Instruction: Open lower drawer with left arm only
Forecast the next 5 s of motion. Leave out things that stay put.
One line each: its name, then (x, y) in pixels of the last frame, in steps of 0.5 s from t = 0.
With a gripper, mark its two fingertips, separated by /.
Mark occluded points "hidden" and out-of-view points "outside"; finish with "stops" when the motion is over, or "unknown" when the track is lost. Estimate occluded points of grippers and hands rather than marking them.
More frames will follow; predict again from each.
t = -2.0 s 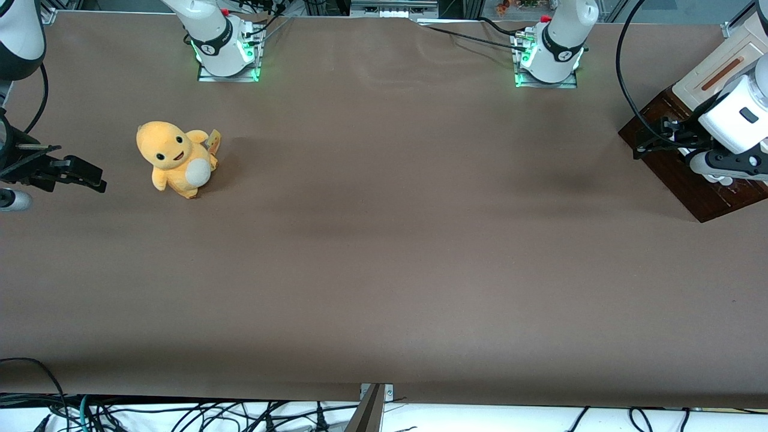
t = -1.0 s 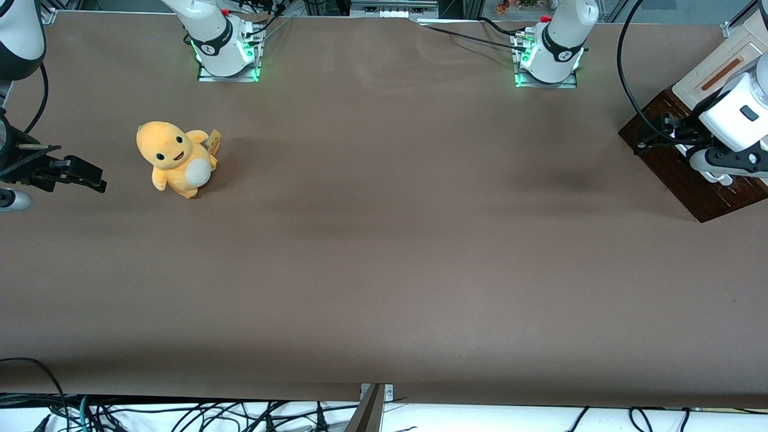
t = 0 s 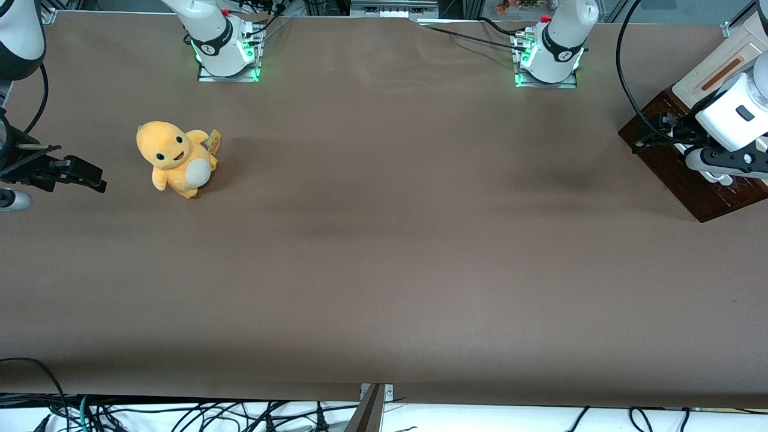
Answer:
gripper: (635, 149)/(683, 155) (626, 158)/(672, 164) (638, 161)/(688, 159) (653, 157)/(703, 146) (650, 162)/(691, 145) (646, 162)/(674, 147) (674, 158)/(702, 144) (686, 156)/(704, 146) (688, 152)/(697, 147) stops

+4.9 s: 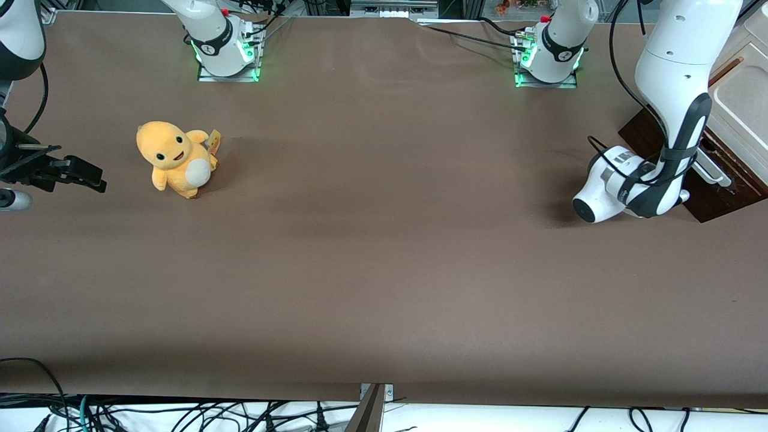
lower wooden drawer with white handle: (726, 143) (720, 147) (706, 157) (698, 161) stops
gripper: (689, 153)/(694, 150) (682, 159)/(687, 155) (666, 170)/(671, 167) (660, 173)/(665, 170) (658, 174)/(663, 171) (643, 174)/(656, 166) (623, 185)/(650, 170) (594, 201)/(625, 186) (571, 212)/(609, 202) (552, 223)/(594, 219) (593, 210)/(639, 211)

